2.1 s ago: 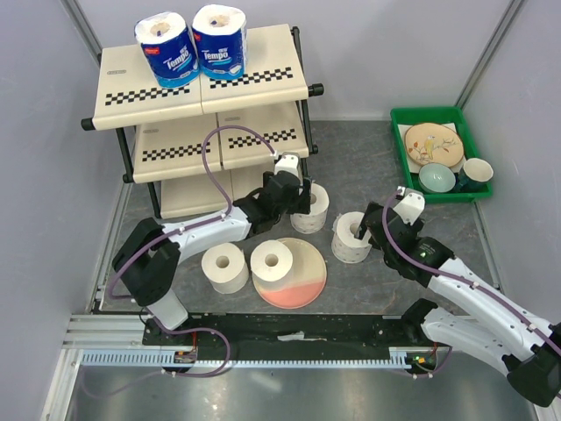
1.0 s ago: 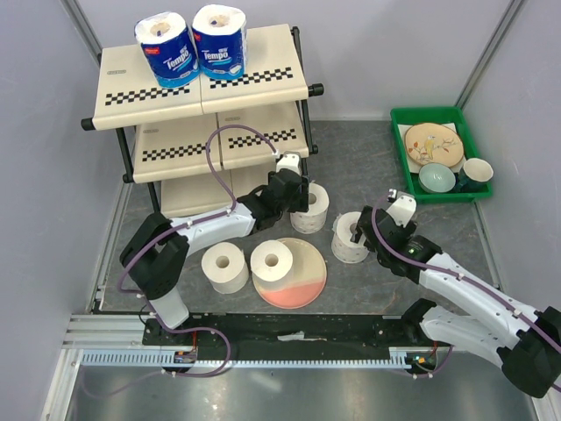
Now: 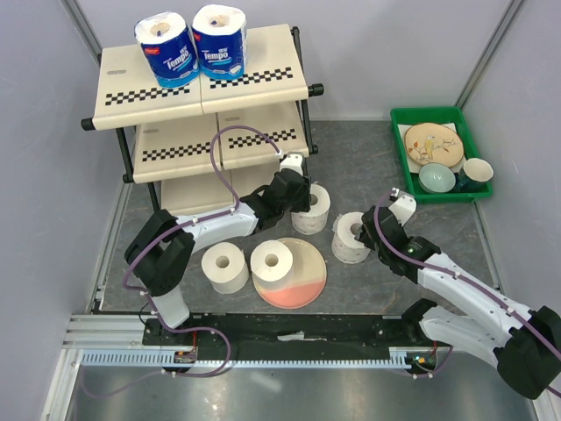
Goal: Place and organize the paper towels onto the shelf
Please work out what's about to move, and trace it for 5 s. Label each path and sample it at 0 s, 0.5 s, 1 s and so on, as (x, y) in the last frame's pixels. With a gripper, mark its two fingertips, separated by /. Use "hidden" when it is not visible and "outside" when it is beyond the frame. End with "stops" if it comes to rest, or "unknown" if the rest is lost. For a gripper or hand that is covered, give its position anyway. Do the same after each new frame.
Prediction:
dotted white paper roll: (310, 210) (314, 216) (315, 217) (315, 217) (315, 217) (315, 217) (306, 211) (280, 192) (233, 190) (205, 178) (188, 163)
dotted white paper roll: (352, 238) (365, 233) (376, 226) (379, 226) (379, 229) (379, 230) (375, 226) (365, 213) (335, 190) (287, 175) (261, 156)
robot's left gripper: (295, 196)/(310, 198) (299, 201)/(313, 203) (294, 177)/(309, 180) (296, 198)/(314, 202) (299, 202)/(314, 205) (302, 202)/(313, 205) (303, 194)/(314, 197) (268, 173)/(279, 176) (209, 184)/(222, 184) (184, 177)/(198, 176) (156, 159)/(170, 155)
robot's right gripper: (361, 229)/(376, 236) (375, 232)/(384, 235) (390, 218)/(400, 222) (390, 221)/(401, 224) (390, 223)/(401, 227) (390, 224)/(400, 228) (392, 224)/(402, 227) (385, 213)/(396, 215) (347, 181)/(357, 181) (297, 166)/(308, 163) (272, 145)/(283, 142)

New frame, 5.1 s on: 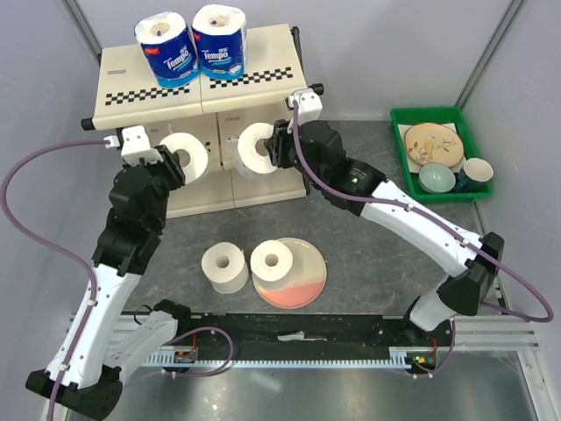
dotted white paper roll: (185, 159) (191, 154) (190, 142) (191, 140) stops
dotted white paper roll: (257, 151) (244, 142) (239, 135) (238, 133) stops
robot's left gripper: (162, 156)/(175, 153) (165, 149)/(178, 146) (167, 138)/(179, 135) (167, 132)/(179, 129) (171, 131)/(182, 128) (171, 130)/(185, 127) (170, 128)/(188, 124) (168, 128)/(188, 123) (163, 137)/(187, 132) (148, 152)/(170, 141) (148, 156)/(169, 142)
robot's right gripper: (268, 141)/(279, 139) (251, 133)/(262, 130) (246, 125)/(257, 122) (245, 122)/(255, 119) (244, 120)/(254, 118) (243, 120)/(256, 117) (235, 117)/(259, 113) (236, 122)/(261, 117) (250, 129)/(275, 124) (263, 127)/(288, 127) (263, 125)/(288, 125)

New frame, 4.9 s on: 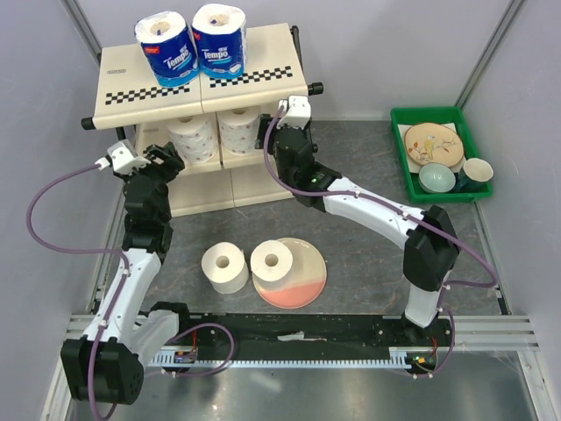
robot's left gripper: (148, 156)/(169, 143) (152, 153)/(173, 141) (153, 149)/(174, 137) (142, 172)/(162, 161) (195, 232)/(211, 225) (202, 237)/(219, 229) (193, 225)/(219, 220) (189, 244)/(214, 233) (180, 264)/(207, 249) (186, 273)/(213, 258) (184, 278)/(211, 262)
robot's right gripper: (263, 124)/(288, 124) (260, 122)/(285, 121) (260, 122)/(285, 121) (285, 149)/(313, 147) (277, 249)/(302, 242) (267, 256)/(292, 249) (271, 258)/(297, 251) stops

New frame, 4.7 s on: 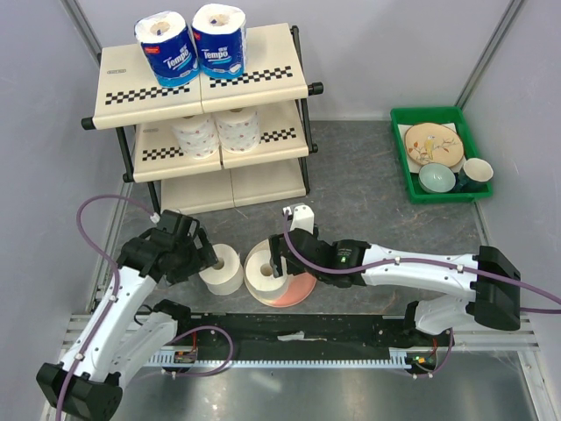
plain white paper roll: (221, 269) (221, 269) (225, 269) (225, 269) (225, 269) (225, 269) (225, 268) (226, 267) (227, 259) (225, 224) (214, 206)
plain white paper roll: (267, 275) (267, 275) (270, 273) (270, 273) (270, 273) (270, 273) (270, 273) (271, 271) (273, 261) (267, 225) (257, 204)
robot's left gripper: (188, 277)/(216, 263) (186, 279)/(214, 263) (196, 279)/(225, 265) (191, 277)/(218, 260) (193, 280)/(220, 264) (194, 281)/(220, 264) (200, 280)/(221, 264) (208, 274)/(221, 265) (209, 266)/(222, 259) (208, 225)/(223, 219) (198, 212)/(211, 204)
robot's right gripper: (272, 262)/(298, 254) (272, 261)/(298, 253) (272, 260)/(298, 252) (271, 261)/(297, 252) (271, 261)/(297, 252) (269, 268)/(294, 259) (268, 269)/(292, 260) (273, 266)/(288, 260) (277, 257)/(292, 252) (273, 208)/(289, 204) (262, 198)/(276, 194)

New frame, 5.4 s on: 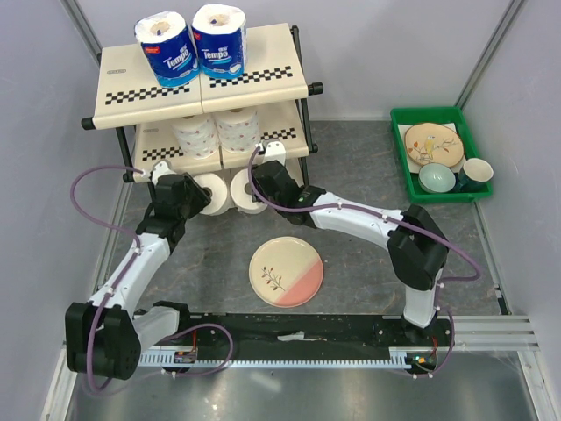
plain white paper roll: (209, 194) (206, 191) (205, 189) (204, 188) (203, 188) (203, 188) (206, 187) (207, 188) (208, 188) (208, 188) (208, 182)
plain white paper roll: (251, 191) (249, 188) (247, 183) (246, 181) (246, 181) (246, 181) (247, 177) (249, 174) stops
robot's left gripper: (195, 201)/(206, 193) (194, 196)/(205, 188) (194, 195)/(205, 187) (192, 193)/(203, 184) (192, 192)/(203, 183) (192, 192)/(203, 183) (188, 189)/(202, 177) (186, 188)/(200, 176) (190, 212)/(202, 200) (197, 217)/(209, 204) (199, 199)/(210, 187)
robot's right gripper: (255, 185)/(270, 181) (252, 182)/(267, 180) (251, 174)/(265, 172) (249, 171)/(263, 169) (249, 173)/(263, 171) (248, 173)/(264, 171) (243, 172)/(263, 169) (247, 173)/(268, 169) (272, 183)/(294, 181) (285, 190)/(307, 189) (286, 194)/(308, 193)

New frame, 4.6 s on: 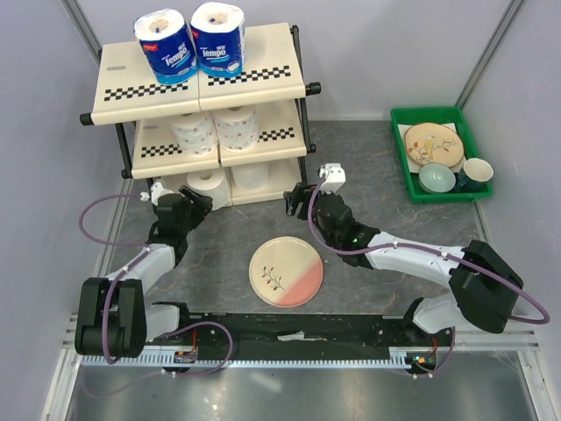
plain white paper roll: (208, 188) (208, 180) (208, 179) (208, 179) (208, 179) (209, 175) stops
robot's left gripper: (197, 211)/(209, 199) (200, 198)/(211, 186) (201, 198)/(212, 187) (201, 198)/(211, 188) (204, 195)/(213, 185) (208, 185)/(217, 175) (210, 182)/(219, 173) (205, 190)/(215, 182) (201, 196)/(212, 188) stops
robot's right gripper: (286, 193)/(308, 191) (287, 195)/(308, 194) (288, 198)/(309, 197) (289, 200)/(311, 199) (289, 201)/(311, 200) (290, 203)/(312, 202) (291, 204)/(313, 202) (280, 205)/(302, 203) (260, 188)/(281, 185) (263, 175)/(283, 175) (272, 170)/(293, 171)

